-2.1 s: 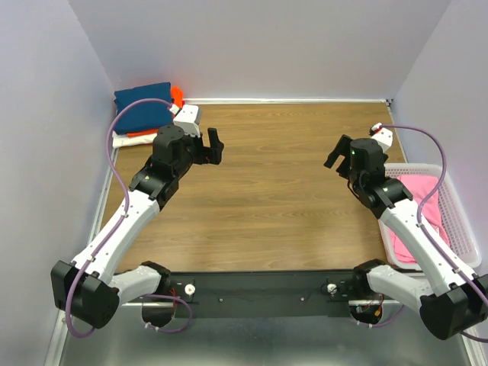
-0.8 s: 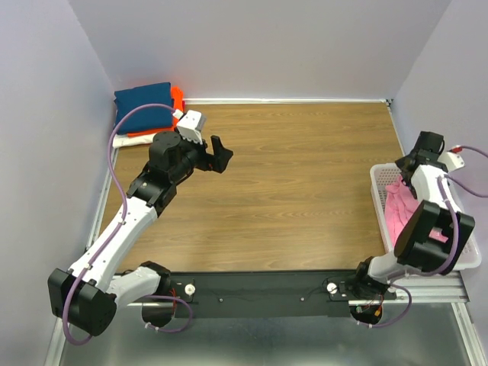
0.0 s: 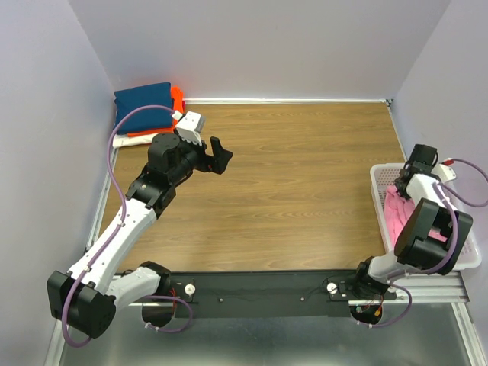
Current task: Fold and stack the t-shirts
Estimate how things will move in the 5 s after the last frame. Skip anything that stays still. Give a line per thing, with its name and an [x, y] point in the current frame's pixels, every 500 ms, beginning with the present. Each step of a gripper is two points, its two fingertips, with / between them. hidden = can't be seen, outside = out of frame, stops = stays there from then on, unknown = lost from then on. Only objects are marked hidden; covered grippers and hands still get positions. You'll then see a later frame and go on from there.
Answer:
pink t-shirt: [414, 217] [406, 200] [387, 149] [327, 132] [270, 154] [280, 169] stops
robot's left gripper: [209, 146]/[232, 153] [209, 146]/[232, 153] [208, 145]/[231, 152] [205, 144]/[228, 151] [200, 145]/[224, 150] [202, 185]/[224, 183] [219, 191]/[235, 188] [228, 185]/[233, 184] [230, 178]/[231, 177] [222, 165]/[223, 165] [215, 196]/[231, 193]
robot's right gripper: [404, 192]/[404, 192] [413, 161]/[413, 161] [412, 98]/[412, 98] [320, 88]/[320, 88] [300, 122]/[312, 126] [302, 175]/[316, 180] [312, 186]/[325, 191] [308, 183]/[318, 187] [306, 183]/[311, 186] [310, 177]/[310, 177] [313, 174]/[313, 174]

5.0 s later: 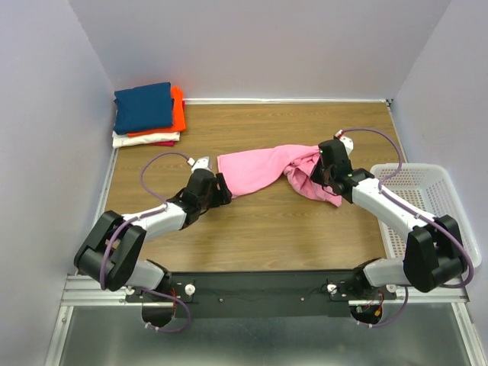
pink t-shirt: [279, 172] [279, 172] [274, 168] [264, 162] [270, 119] [266, 144] [262, 170] stops
robot's left gripper: [215, 196]/[231, 193] [228, 192]/[232, 192] [230, 181]/[230, 181] [187, 133]/[187, 133] [174, 81]/[174, 81] [166, 115]/[166, 115] [173, 182]/[184, 173] [165, 193]/[177, 183] [167, 200]/[179, 190] [172, 204]/[180, 197] [178, 199]/[178, 199]
robot's right gripper: [313, 174]/[313, 174] [313, 174]/[313, 174] [316, 169]/[316, 169] [337, 133]/[337, 133] [362, 67]/[362, 67] [365, 104]/[365, 104] [335, 175]/[347, 182] [328, 196]/[338, 203] [327, 195]/[335, 200] [325, 197]/[333, 202] [331, 206]/[338, 213]

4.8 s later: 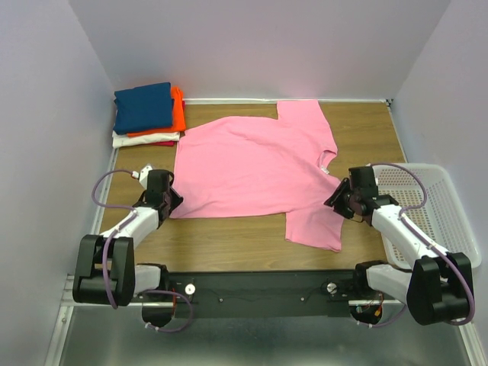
robot's left gripper: [176, 200]/[179, 197] [171, 196]/[171, 196] [170, 195]/[175, 191] [178, 193]/[178, 193] [166, 189]/[166, 189] [160, 187]/[165, 182] [162, 206]/[170, 197] [157, 214]/[166, 204] [158, 219]/[167, 208] [159, 218]/[167, 207] [163, 211]/[163, 211]
robot's right gripper: [327, 203]/[334, 209] [334, 211]/[341, 217] [334, 215]/[342, 222] [335, 215]/[343, 222] [335, 215]/[343, 222] [330, 222]/[337, 229] [326, 227]/[333, 234] [321, 216]/[329, 223] [319, 211]/[326, 218] [319, 212]/[326, 218] [321, 215]/[327, 221]

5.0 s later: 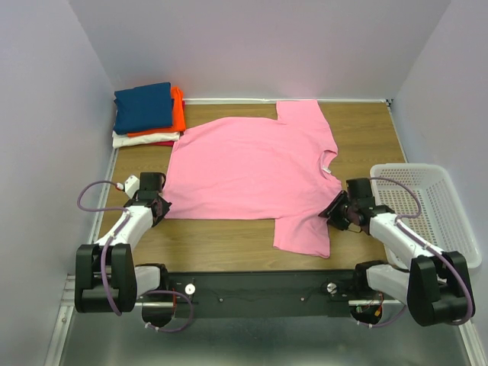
pink t-shirt: [256, 174] [258, 174] [258, 174] [258, 174] [258, 173] [266, 174] [269, 170] [269, 165] [269, 162] [269, 160] [269, 158]
robot's left gripper: [163, 211]/[163, 211] [167, 197]/[167, 197] [172, 191]/[172, 191] [173, 191]/[173, 191] [172, 191]/[172, 191] [170, 192]/[170, 192] [174, 189]/[174, 189] [175, 165]/[175, 165] [176, 168]/[176, 168] [174, 165]/[174, 165] [174, 162]/[174, 162]
robot's right gripper: [321, 215]/[327, 221] [325, 223]/[331, 228] [325, 225]/[330, 229] [325, 228]/[330, 232] [330, 222]/[330, 222] [342, 216]/[342, 216] [342, 212]/[342, 212] [335, 181]/[335, 181] [344, 173]/[344, 173] stops

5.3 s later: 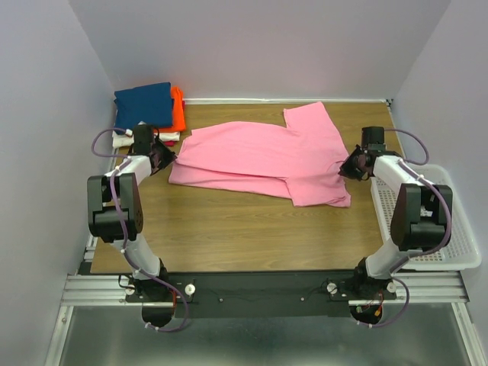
pink t-shirt: [269, 157] [269, 157] [269, 157] [269, 157] [269, 157] [269, 157] [269, 157] [267, 157] [262, 163] [259, 173] [259, 177]
robot's left gripper: [175, 156]/[175, 156] [166, 159]/[175, 149] [170, 187]/[176, 180] [172, 185]/[178, 179] [178, 179]/[178, 179] [178, 179]/[178, 179] [177, 180]/[177, 180] [175, 178]/[175, 178] [164, 184]/[164, 184] [159, 199]/[162, 195] [163, 169]/[170, 164]
robot's right gripper: [341, 173]/[341, 173] [335, 160]/[345, 169] [337, 175]/[346, 183] [337, 187]/[346, 196] [338, 190]/[347, 198] [339, 196]/[347, 204] [342, 201]/[346, 205] [341, 200]/[341, 200] [345, 196]/[345, 196] [337, 206]/[342, 211] [325, 206]/[334, 211]

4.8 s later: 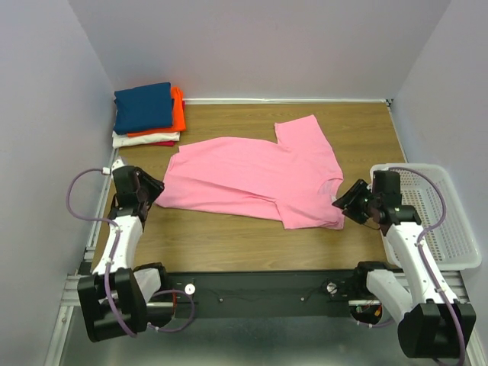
robot's left gripper: [157, 188]/[162, 182] [200, 161]/[208, 159] [267, 205]/[274, 207] [289, 220]/[297, 224] [284, 225]/[293, 230] [287, 226]/[290, 227] [290, 225]/[290, 225] [290, 224]/[290, 224] [289, 222]/[289, 222] [279, 185]/[279, 185] [280, 168]/[280, 168]
robot's right gripper: [334, 204]/[342, 211] [329, 206]/[336, 211] [331, 213]/[338, 218] [332, 216]/[338, 221] [332, 215]/[339, 221] [332, 214]/[339, 220] [335, 219]/[342, 225] [337, 219]/[341, 223] [337, 220]/[337, 220] [331, 183]/[331, 183] [330, 163]/[330, 163]

